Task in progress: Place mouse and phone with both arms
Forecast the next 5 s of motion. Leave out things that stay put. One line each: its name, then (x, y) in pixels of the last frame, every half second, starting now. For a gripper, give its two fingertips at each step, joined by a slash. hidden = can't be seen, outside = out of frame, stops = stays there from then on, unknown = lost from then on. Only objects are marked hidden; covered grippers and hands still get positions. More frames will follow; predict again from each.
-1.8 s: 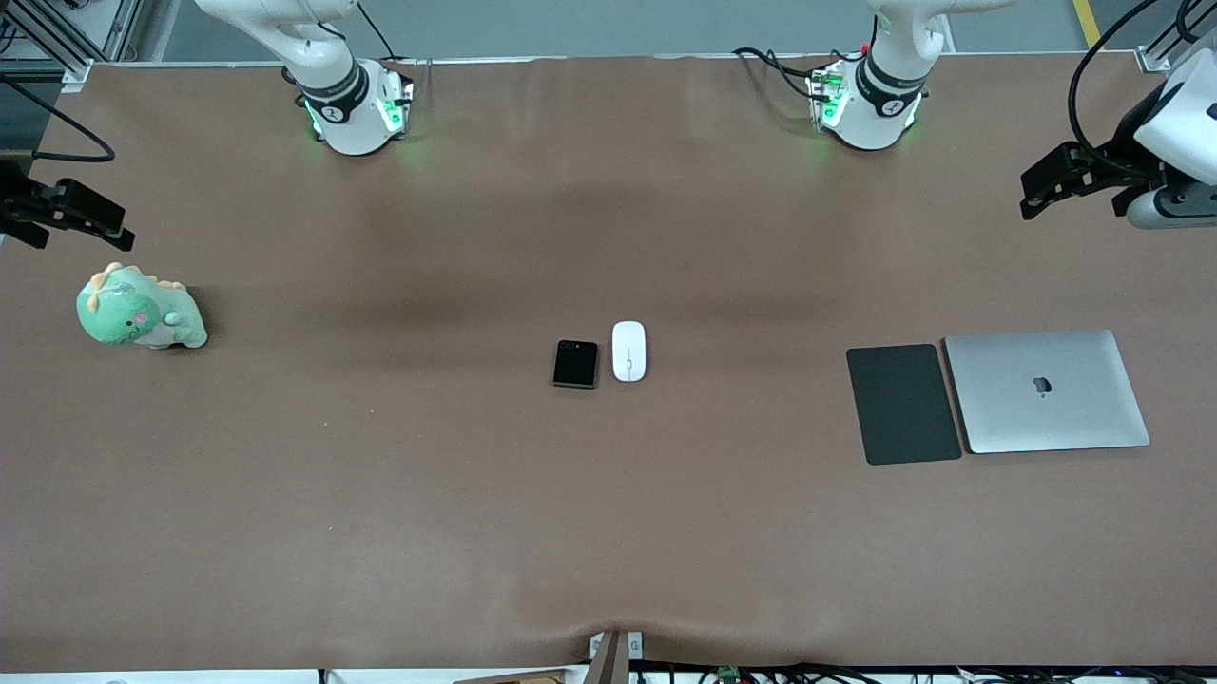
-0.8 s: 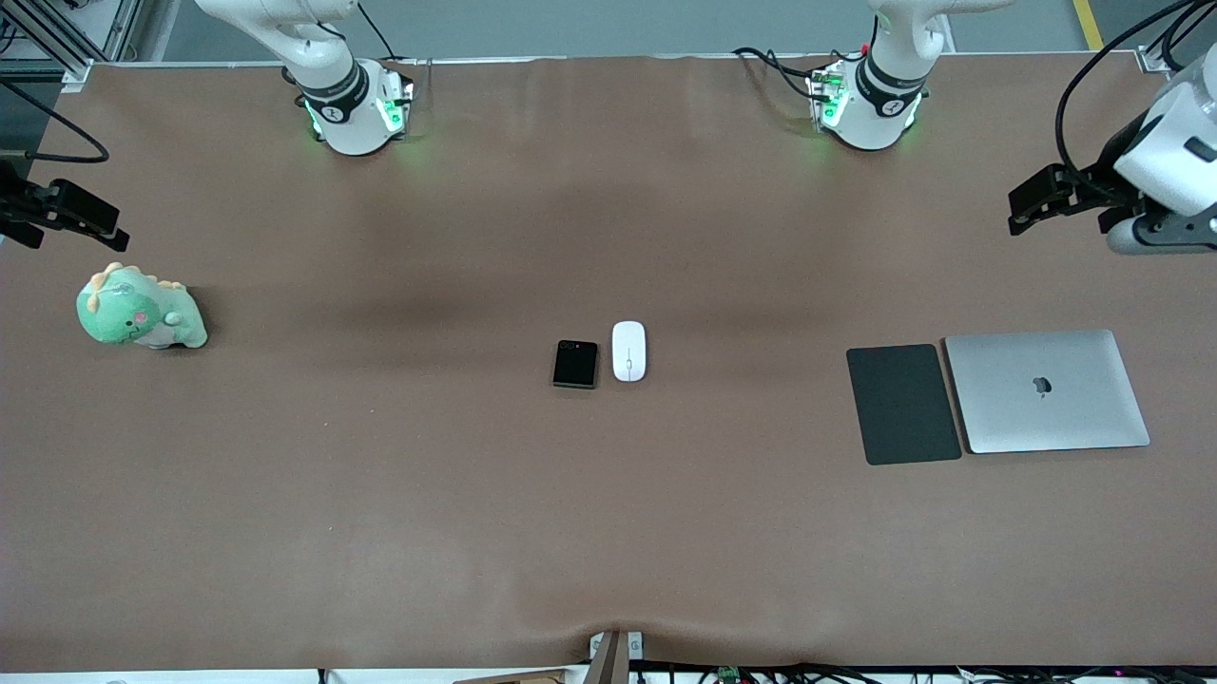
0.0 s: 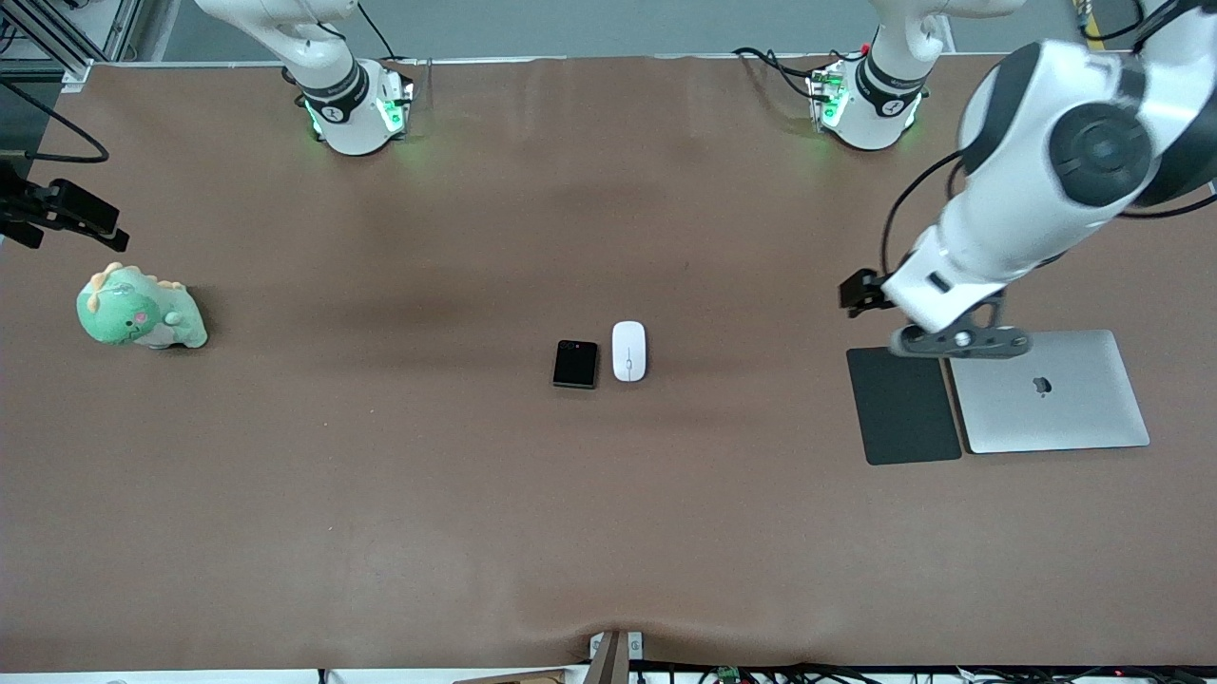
white computer mouse: (629, 350) (629, 350) (629, 350) hidden hidden hidden hidden hidden hidden (867, 401) (894, 401)
robot's left gripper: (851, 312)/(920, 314) (718, 332)/(779, 333) (644, 341)/(698, 343) (618, 349)/(668, 349) (609, 353)/(657, 351) (605, 353)/(649, 350) (612, 354)/(644, 352) (618, 370)/(650, 368) (687, 401)/(722, 395) (814, 410)/(852, 408) (881, 404)/(917, 401)
robot's right gripper: (43, 241)/(122, 244) (43, 241)/(122, 244) (42, 241)/(121, 244) (41, 248)/(121, 251) (42, 248)/(122, 251) (40, 246)/(120, 249) (50, 231)/(129, 234) (51, 231)/(129, 233) (48, 252)/(127, 255) (109, 329)/(183, 328) (154, 359)/(226, 354)

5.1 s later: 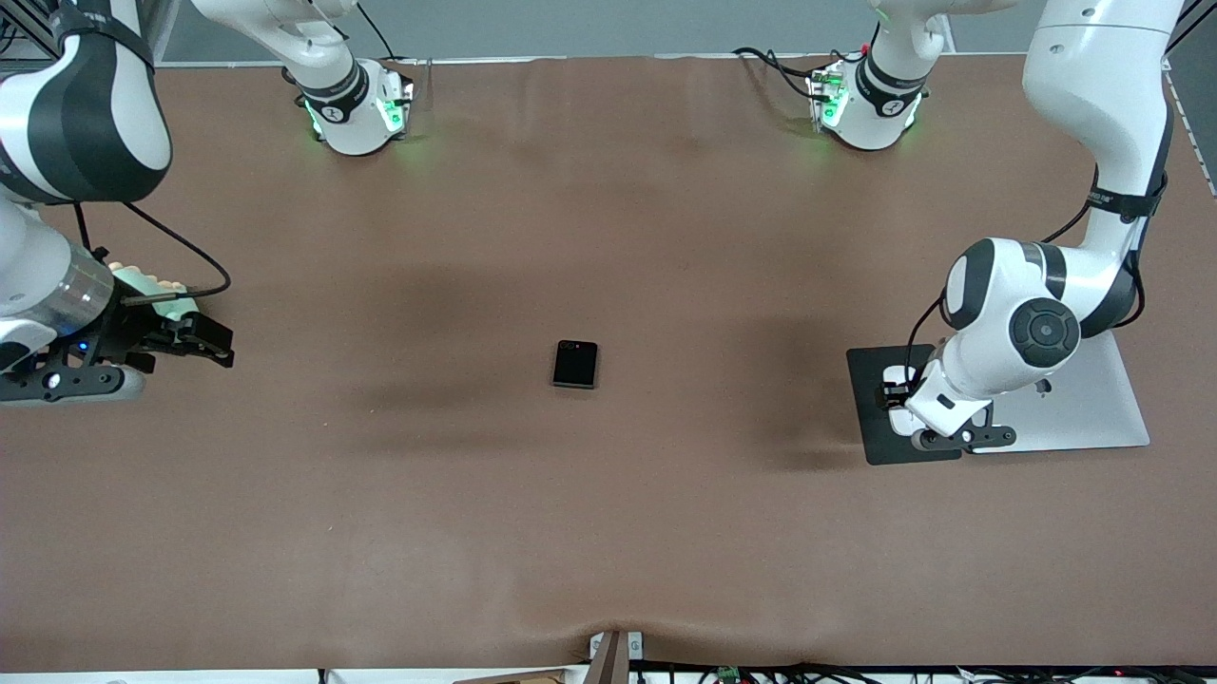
small black phone: (576, 363) (576, 363) (576, 363) (576, 363) (576, 363) (576, 363) (577, 363) (578, 363) (580, 364) (570, 375) (511, 400)
robot's left gripper: (885, 405)/(920, 403) (891, 411)/(924, 411) (896, 413)/(929, 413) (889, 412)/(921, 412) (886, 413)/(918, 413) (885, 414)/(917, 415) (887, 416)/(919, 416) (886, 415)/(924, 416) (894, 427)/(946, 428) (946, 418)/(1008, 418) (1006, 372)/(1081, 370)
robot's right gripper: (154, 365)/(227, 360) (222, 395)/(291, 384) (330, 400)/(391, 384) (451, 377)/(505, 366) (504, 377)/(555, 369) (536, 383)/(585, 372) (540, 381)/(588, 374) (549, 373)/(597, 369) (553, 373)/(601, 369) (553, 386)/(593, 383) (481, 414)/(524, 414)

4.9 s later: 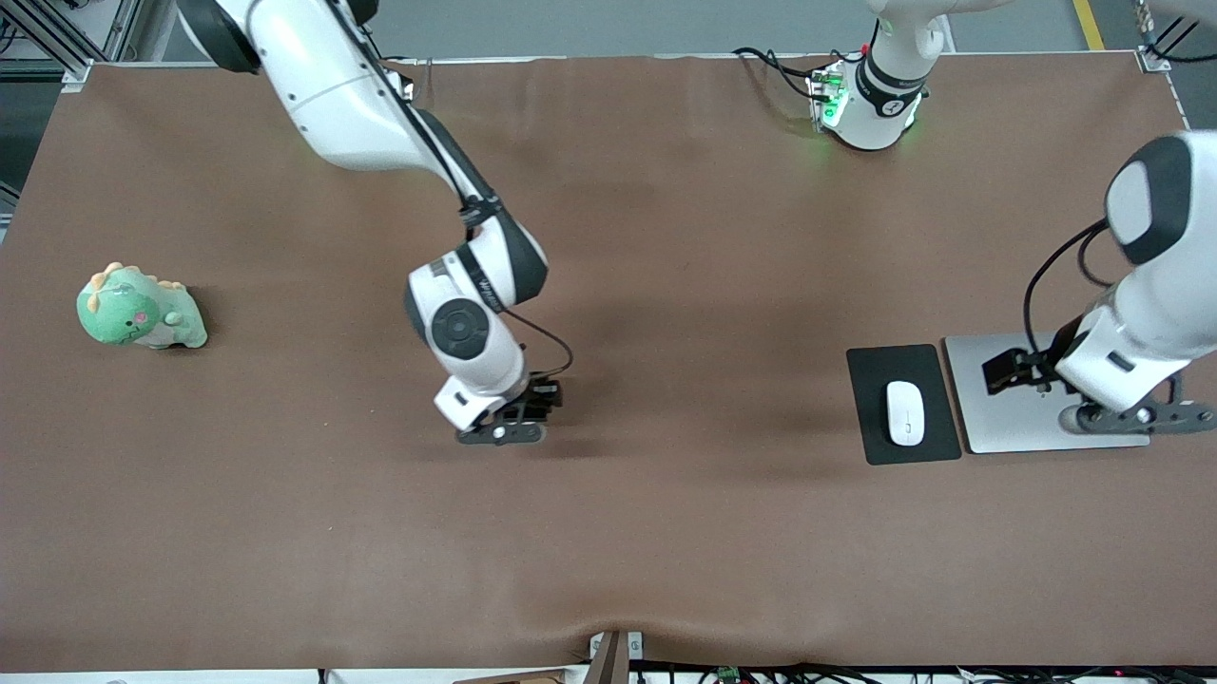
small black phone: (534, 399) (435, 404) (335, 409) (238, 414) (241, 402) (240, 387) (238, 372) stops
robot's left gripper: (991, 389)/(1063, 388) (1038, 305)/(1121, 301) (1033, 251)/(1117, 250) (1026, 217)/(1110, 216) (1037, 208)/(1121, 205) (1037, 204)/(1121, 201) (1041, 194)/(1126, 191) (1042, 194)/(1128, 191) (1042, 195)/(1128, 192) (1038, 194)/(1123, 192) (1031, 195)/(1117, 194)
robot's right gripper: (504, 409)/(546, 407) (389, 435)/(433, 434) (282, 436)/(325, 431) (217, 427)/(258, 426) (222, 413)/(260, 414) (216, 389)/(253, 389) (210, 374)/(255, 374) (184, 370)/(239, 370) (128, 284)/(192, 286) (115, 259)/(181, 261) (120, 260)/(187, 261)

